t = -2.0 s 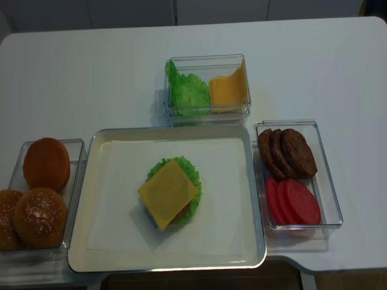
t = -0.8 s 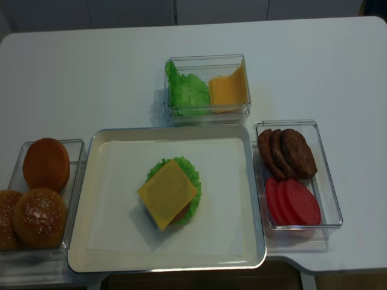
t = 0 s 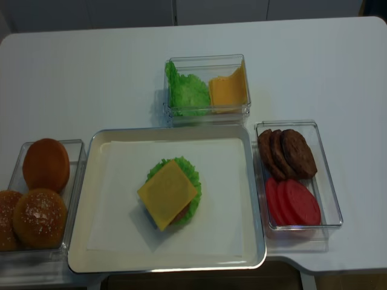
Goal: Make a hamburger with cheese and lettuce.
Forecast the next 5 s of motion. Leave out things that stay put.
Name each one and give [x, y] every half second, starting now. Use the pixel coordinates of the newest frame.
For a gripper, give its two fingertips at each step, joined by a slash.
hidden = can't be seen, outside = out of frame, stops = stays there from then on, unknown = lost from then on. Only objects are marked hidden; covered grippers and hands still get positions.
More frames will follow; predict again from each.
black robot gripper: outside outside outside outside outside outside outside [5, 205]/[1, 216] outside [1, 197]/[0, 210] [3, 203]/[0, 214]

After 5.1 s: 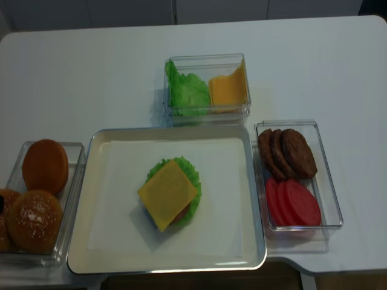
sesame top bun: [1, 220] [1, 220] [1, 218] [0, 202] [7, 165] [21, 126] [65, 129] [95, 148] [101, 141] [115, 141] [145, 146]
black robot gripper: [3, 204]/[0, 215] [2, 208]/[0, 217] [2, 205]/[0, 215] [1, 203]/[0, 213] outside [13, 108]/[8, 119] [57, 114]/[51, 125] [86, 132]/[80, 143] [91, 125]/[85, 137] [103, 127]/[97, 139] [134, 133]/[128, 145]

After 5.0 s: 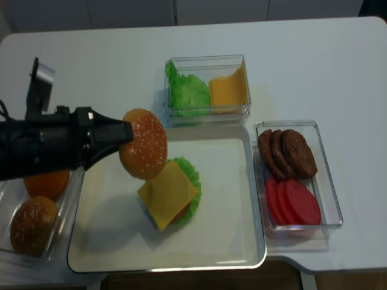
sesame top bun: [143, 144] [165, 167] [171, 170] [172, 181] [170, 177] [170, 178] [170, 180] [169, 180] stops
black robot gripper: [132, 132]/[126, 144] [156, 153]/[150, 164] [161, 156]/[155, 168] [162, 167]/[155, 178] [161, 162]/[154, 174] [160, 164]/[154, 176] [159, 165]/[153, 178] [158, 165]/[152, 178] [157, 166]/[151, 179] [157, 168]/[151, 181] [158, 169]/[151, 184]

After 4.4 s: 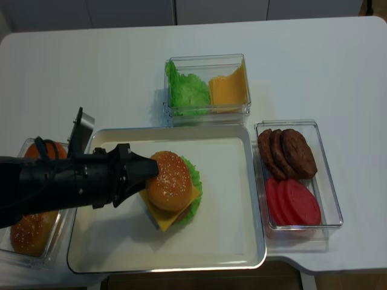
black robot gripper: [157, 167]/[151, 181] [158, 169]/[151, 183] [158, 170]/[151, 186] [159, 171]/[151, 188] [160, 170]/[151, 189] [161, 169]/[151, 190] [162, 170]/[151, 192] [162, 173]/[152, 194] [162, 168]/[151, 191] [162, 168]/[150, 191] [162, 168]/[148, 191]

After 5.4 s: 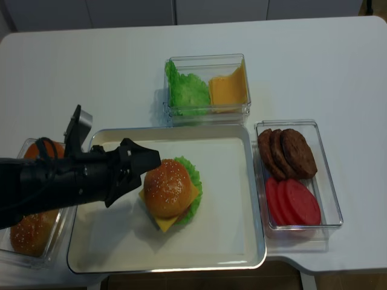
black robot gripper: [160, 159]/[141, 182] [159, 143]/[140, 165] [143, 131]/[120, 152] [119, 132]/[97, 152] [86, 152]/[68, 169] [52, 171]/[39, 185] outside outside outside outside outside

